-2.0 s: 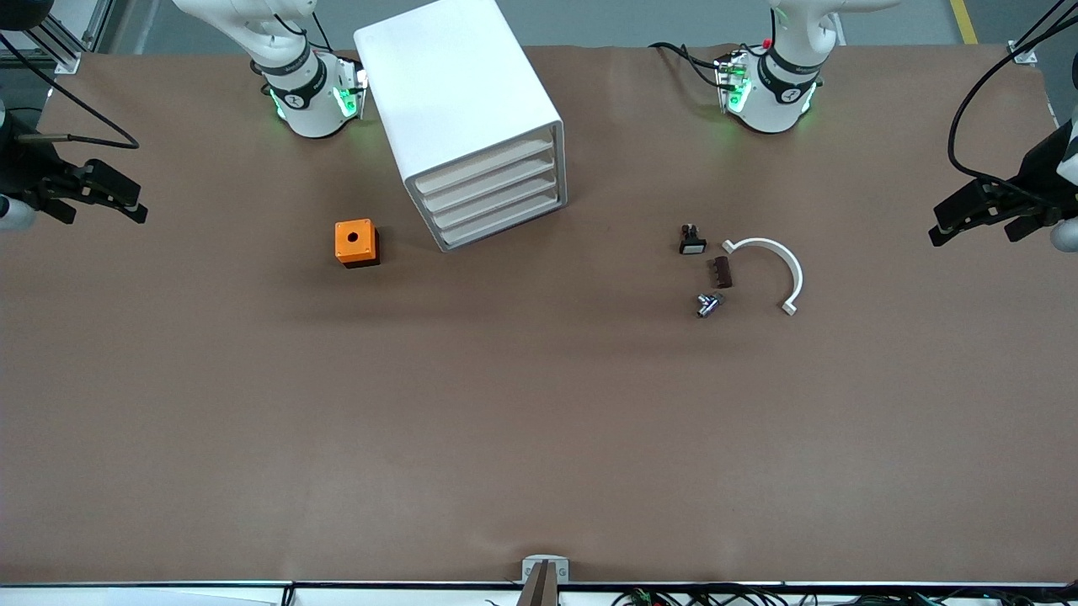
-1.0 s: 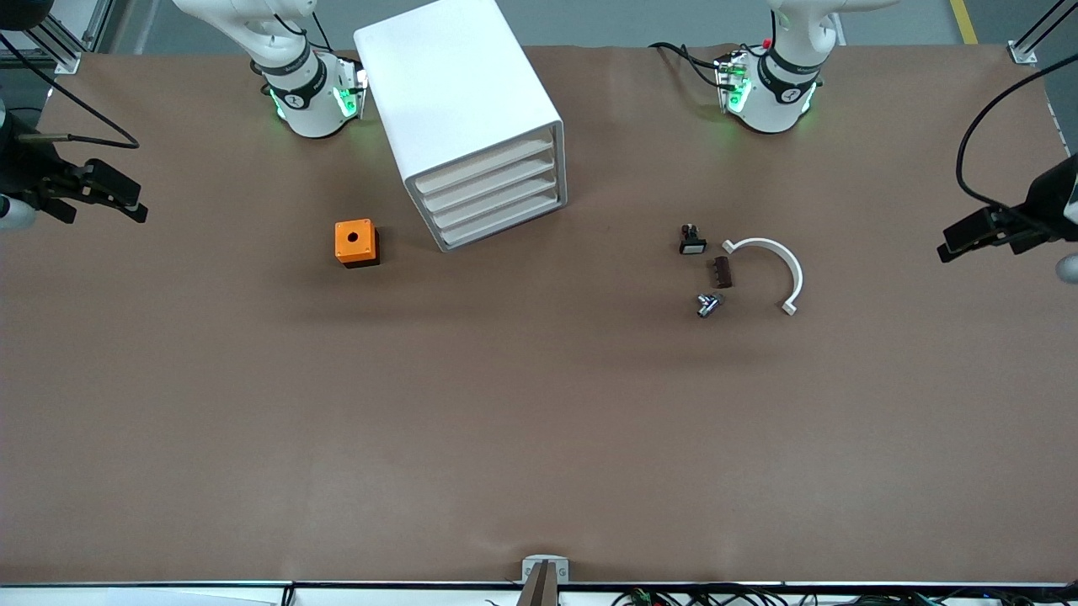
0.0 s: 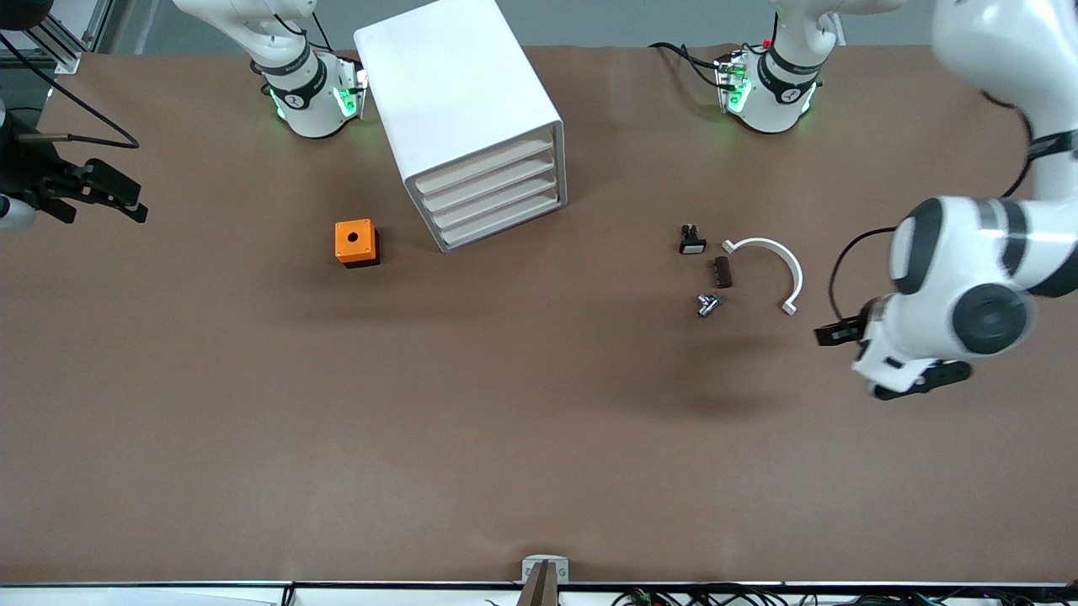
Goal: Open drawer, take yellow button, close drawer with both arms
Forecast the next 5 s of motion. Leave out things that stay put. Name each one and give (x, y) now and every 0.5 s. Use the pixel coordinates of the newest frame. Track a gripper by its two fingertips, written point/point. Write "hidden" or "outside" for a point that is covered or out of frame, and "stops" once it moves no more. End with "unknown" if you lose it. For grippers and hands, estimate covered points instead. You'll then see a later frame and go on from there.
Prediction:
robot's left gripper: (827, 330)/(881, 314) (774, 329)/(822, 304) (713, 309)/(748, 270) (655, 275)/(677, 229) (601, 247)/(612, 201) (560, 220)/(562, 181) (541, 193)/(542, 175) (534, 175)/(534, 158) (531, 154)/(531, 138) (525, 139)/(525, 128) (525, 136)/(525, 132)
robot's right gripper: (76, 217)/(142, 216) (77, 216)/(143, 215) (77, 216)/(143, 215) (77, 216)/(143, 215) (77, 216)/(143, 215) (77, 216)/(143, 215) (77, 216)/(143, 215) (89, 222)/(153, 221) (110, 255)/(171, 255) (111, 272)/(171, 270) (147, 267)/(204, 275)

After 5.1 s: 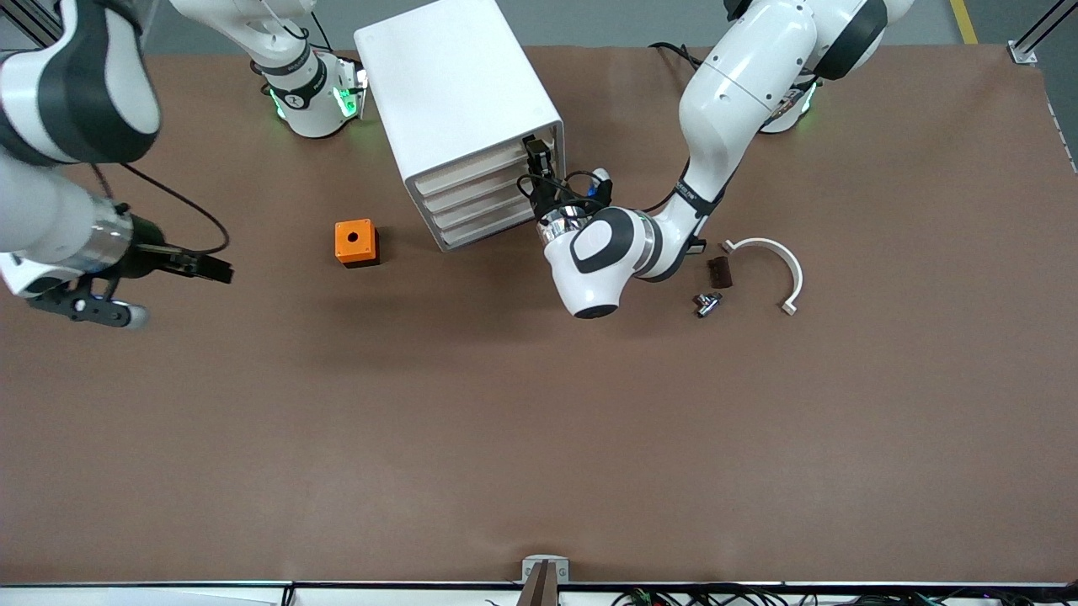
white cabinet drawer: (461, 106) (470, 125) (484, 155) (492, 175) (501, 195) stops
yellow push button with dark body: hidden hidden (517, 162) (526, 182) (534, 202) (537, 209) (540, 211) (537, 217) (409, 287) (244, 365) (201, 387)
robot's left gripper: (526, 137)/(525, 133) (532, 150)/(532, 147) (545, 176)/(545, 173) (564, 205)/(564, 201) (575, 218)/(575, 213) (578, 251)/(582, 225) (586, 284)/(606, 242) (590, 313)/(614, 267) (594, 350)/(619, 306) (592, 361)/(624, 323) (581, 350)/(621, 319)
robot's right gripper: (166, 264)/(222, 275) (287, 238)/(336, 266) (390, 208)/(431, 243) (464, 197)/(499, 234) (511, 181)/(541, 218) (527, 190)/(553, 228) (535, 199)/(554, 227) (550, 203)/(560, 216) (410, 274)/(426, 285) (248, 349)/(266, 355) (189, 381)/(206, 383)

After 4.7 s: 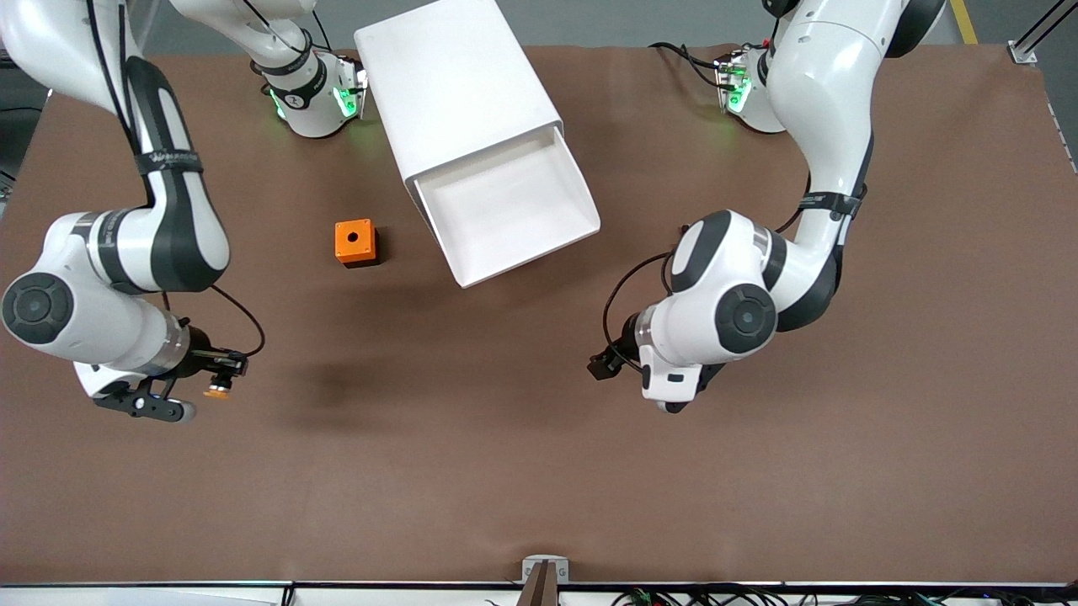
white cabinet drawer: (504, 202) (504, 202) (504, 202) (502, 198) (489, 168) (477, 142) (469, 122) (465, 113) stops
yellow push button with dark body: (221, 380) (186, 392) (206, 395) (214, 394) stops
robot's left gripper: (595, 360)/(631, 326) (561, 334)/(604, 307) (530, 307)/(575, 285) (506, 283)/(551, 262) (489, 243)/(534, 222) (478, 222)/(520, 198) (469, 206)/(509, 181) (466, 195)/(504, 167) (466, 196)/(504, 167) (479, 220)/(518, 190) (541, 252)/(588, 223)
robot's right gripper: (222, 366)/(240, 370) (185, 382)/(201, 383) (206, 385)/(222, 386) (194, 386)/(230, 388) (175, 368)/(222, 368) (139, 306)/(194, 307) (108, 275)/(170, 275) (75, 273)/(141, 273) (67, 271)/(134, 272) (72, 242)/(139, 241) (88, 233)/(154, 230)

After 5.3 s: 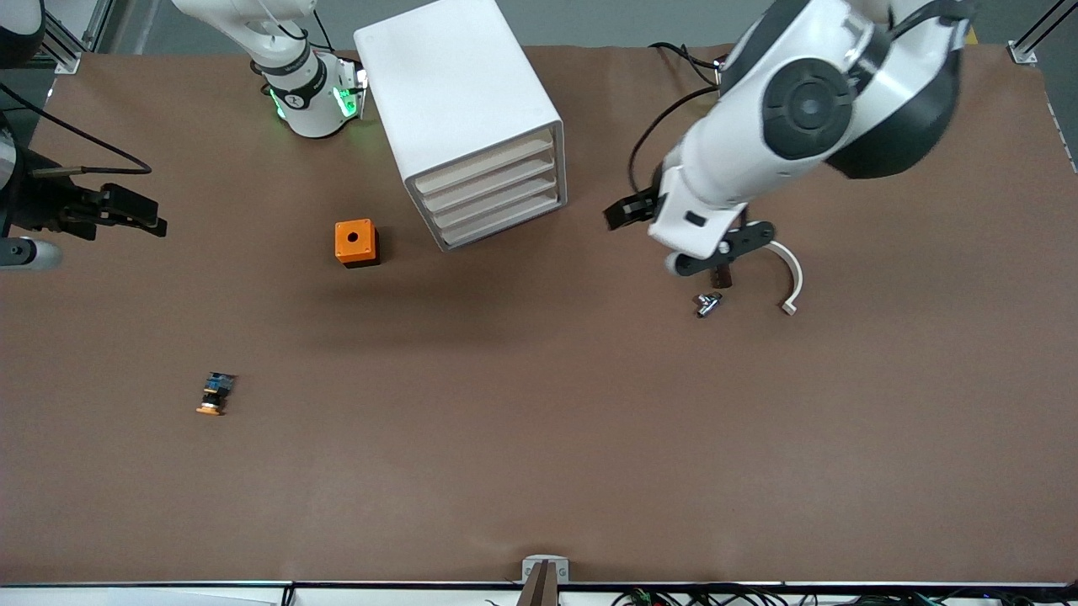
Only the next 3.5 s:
robot's left gripper: (617, 222)/(673, 200) (752, 199)/(818, 190) (852, 185)/(916, 186) (851, 184)/(910, 184) (930, 172)/(998, 171) (960, 180)/(1033, 179) (951, 201)/(1023, 200) (953, 213)/(1026, 213)
robot's right gripper: (97, 233)/(163, 229) (71, 224)/(136, 227) (79, 214)/(141, 222) (77, 202)/(140, 209) (86, 203)/(149, 210) (97, 204)/(161, 209) (96, 206)/(160, 211) (87, 208)/(153, 213)

